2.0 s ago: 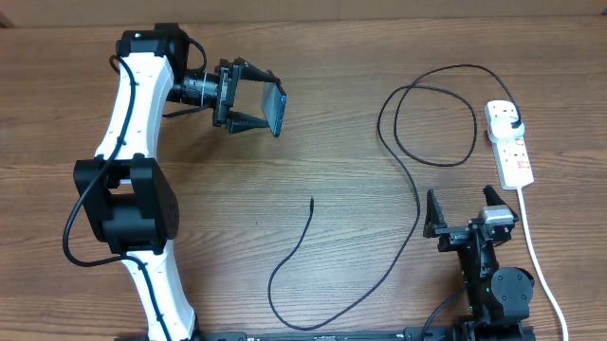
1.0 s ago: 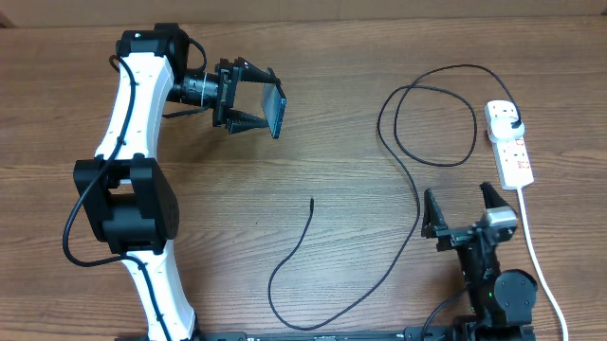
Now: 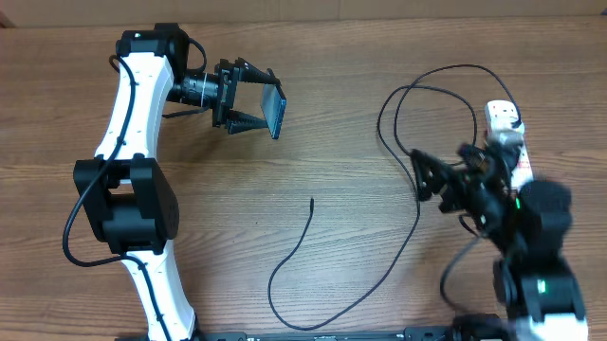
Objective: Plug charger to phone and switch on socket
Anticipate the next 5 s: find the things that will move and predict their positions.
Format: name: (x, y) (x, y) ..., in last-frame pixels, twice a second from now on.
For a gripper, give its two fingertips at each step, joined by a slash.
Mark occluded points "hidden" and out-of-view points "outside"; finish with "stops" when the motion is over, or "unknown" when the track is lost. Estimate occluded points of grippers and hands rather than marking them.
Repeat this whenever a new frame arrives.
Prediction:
blue Galaxy smartphone: (273, 108) (271, 114) (264, 122) (282, 129) (306, 139) (328, 149) (340, 155) (353, 162) (361, 164) stops
robot's left gripper: (270, 118)/(278, 83) (267, 122)/(277, 88) (258, 134)/(272, 102) (276, 142)/(295, 113) (301, 150)/(321, 121) (319, 158)/(339, 130) (333, 167)/(353, 139) (346, 172)/(367, 144) (356, 175)/(376, 146) stops
robot's right gripper: (412, 152)/(454, 146) (367, 152)/(392, 152) (366, 150)/(388, 156) (365, 149)/(385, 165) (350, 154)/(372, 172) (350, 153)/(374, 171) (349, 153)/(375, 171) (355, 157)/(372, 168) (360, 160)/(372, 169) (364, 163)/(370, 166) (368, 165)/(368, 165)

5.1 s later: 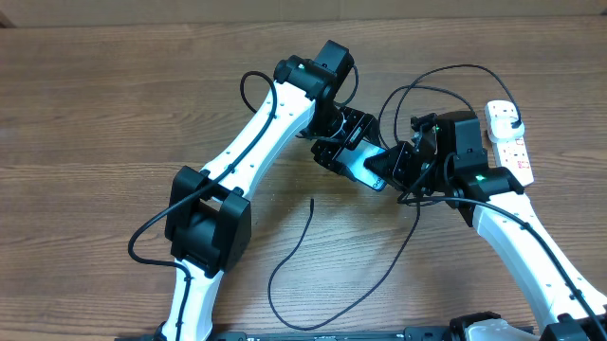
blue Galaxy smartphone: (362, 165) (364, 168) (364, 170) (370, 156) (378, 136) (381, 113) (381, 102) (377, 98) stops
robot's left gripper: (356, 175)/(376, 146) (352, 181)/(379, 142) (340, 172)/(372, 135) (323, 139)/(352, 101) (310, 115)/(330, 74) (324, 102)/(343, 59) (342, 102)/(360, 57) (354, 110)/(374, 64) (357, 109)/(375, 69) (362, 108)/(378, 75) (367, 107)/(380, 81)
robot's right gripper: (368, 165)/(369, 165) (369, 168)/(369, 168) (372, 173)/(372, 173) (384, 167)/(384, 167) (390, 141)/(390, 141) (390, 121)/(390, 121) (390, 109)/(390, 109) (382, 102)/(382, 102) stops

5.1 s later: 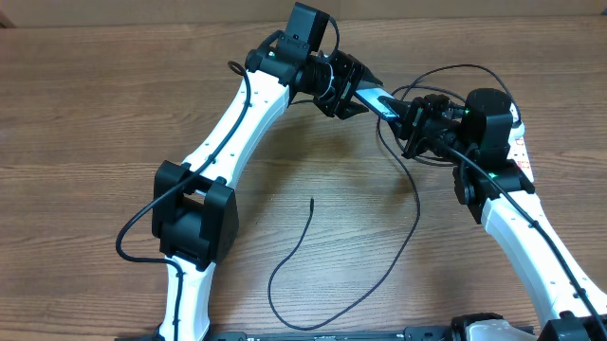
blue Galaxy smartphone: (376, 99) (375, 99) (376, 100) (377, 100) (381, 107) (338, 93) (290, 88) (258, 90) (246, 90) (236, 90) (229, 90)
robot's left gripper: (368, 106)/(380, 83) (372, 97)/(377, 88) (375, 92)/(376, 90) (376, 95)/(376, 94) (373, 93)/(373, 92) (331, 76)/(331, 75) (294, 69)/(294, 68) (273, 74)/(273, 73) (251, 70)/(251, 69) (249, 71)/(249, 70) (235, 71)/(236, 70)
robot's right gripper: (379, 104)/(379, 104) (377, 106)/(377, 106) (379, 104)/(379, 104) (379, 97)/(375, 111) (380, 83)/(370, 125) (376, 83)/(371, 126) (370, 87)/(371, 124) (362, 80)/(374, 117) (318, 114)/(353, 140) (303, 172)/(349, 189) (297, 187)/(341, 202)

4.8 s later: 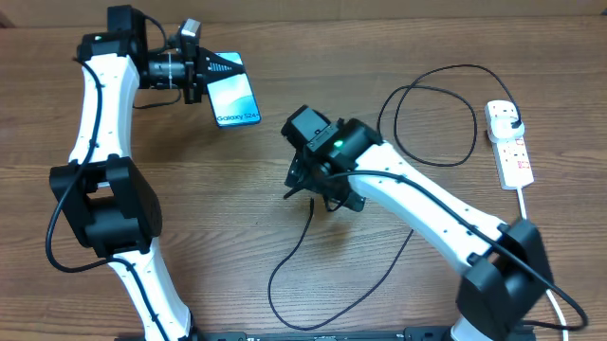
blue Galaxy smartphone: (231, 90) (227, 91) (227, 91) (227, 91) (227, 91) (227, 91) (227, 91) (227, 91) (227, 91) (227, 86) (227, 63)
black charger cable: (415, 188) (415, 188) (415, 188) (415, 188) (415, 188) (415, 188) (415, 188) (415, 188) (415, 186) (411, 177) (408, 169)
robot's left gripper: (240, 70)/(240, 69) (235, 71)/(235, 71) (235, 71)/(235, 71) (235, 71)/(235, 71) (235, 72)/(235, 71) (235, 72)/(235, 71) (235, 72)/(235, 71) (235, 72)/(235, 72) (235, 72)/(235, 72) (235, 69)/(235, 69) (235, 50)/(234, 50)
robot's right gripper: (302, 182)/(347, 198) (289, 198)/(332, 210) (286, 202)/(329, 209) (286, 205)/(329, 208) (284, 203)/(327, 205) (286, 206)/(328, 208) (292, 207)/(322, 208) (305, 209)/(309, 209) (308, 209)/(308, 209) (313, 161)/(313, 161) (286, 121)/(286, 121)

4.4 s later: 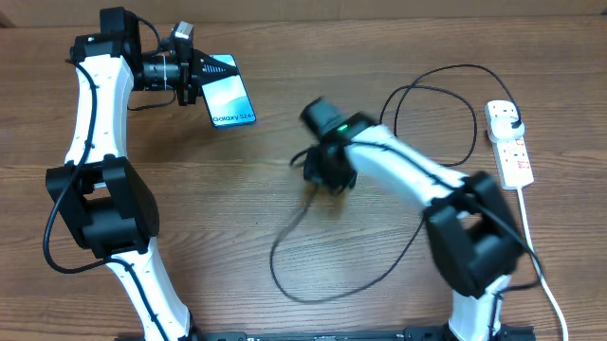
blue Galaxy smartphone: (227, 91) (227, 67) (227, 44) (231, 26) (239, 17) (246, 11) (249, 11) stops
black charger cable: (412, 178) (408, 171) (405, 164) (402, 157) (398, 153) (395, 150) stops
robot's left gripper: (235, 72)/(235, 71) (235, 56)/(235, 55) (230, 23)/(230, 22) outside outside outside outside outside stops
robot's right gripper: (320, 181)/(320, 181) (288, 121)/(289, 121) (282, 119)/(282, 119) (276, 95)/(276, 95) (274, 79)/(274, 79) (269, 77)/(269, 77) (269, 76)/(269, 76) (269, 76)/(269, 76) (269, 73)/(269, 73) stops

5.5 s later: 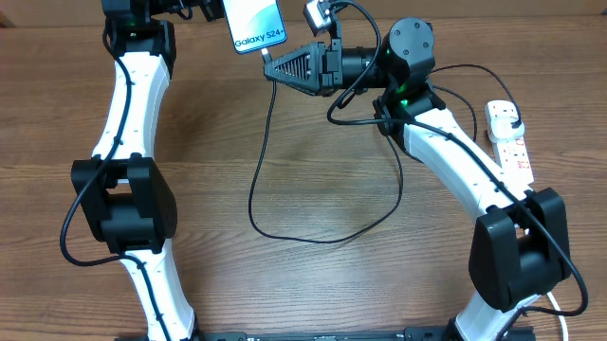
blue Galaxy smartphone: (252, 12) (253, 12) (256, 15) (256, 15) (260, 20) (264, 24) (268, 28) (256, 27) (244, 27) (251, 35) (264, 59)
robot's left gripper: outside outside outside outside outside outside outside outside outside outside (279, 31)/(279, 31)
robot's right gripper: (269, 70)/(269, 70) (269, 71)/(269, 71) (269, 70)/(269, 70) (269, 70)/(269, 70) (268, 66)/(268, 66) (267, 68)/(267, 68) (269, 45)/(270, 65) (290, 32)/(290, 55) (322, 72)/(336, 108) (361, 112)/(392, 142) (393, 90)/(429, 118)

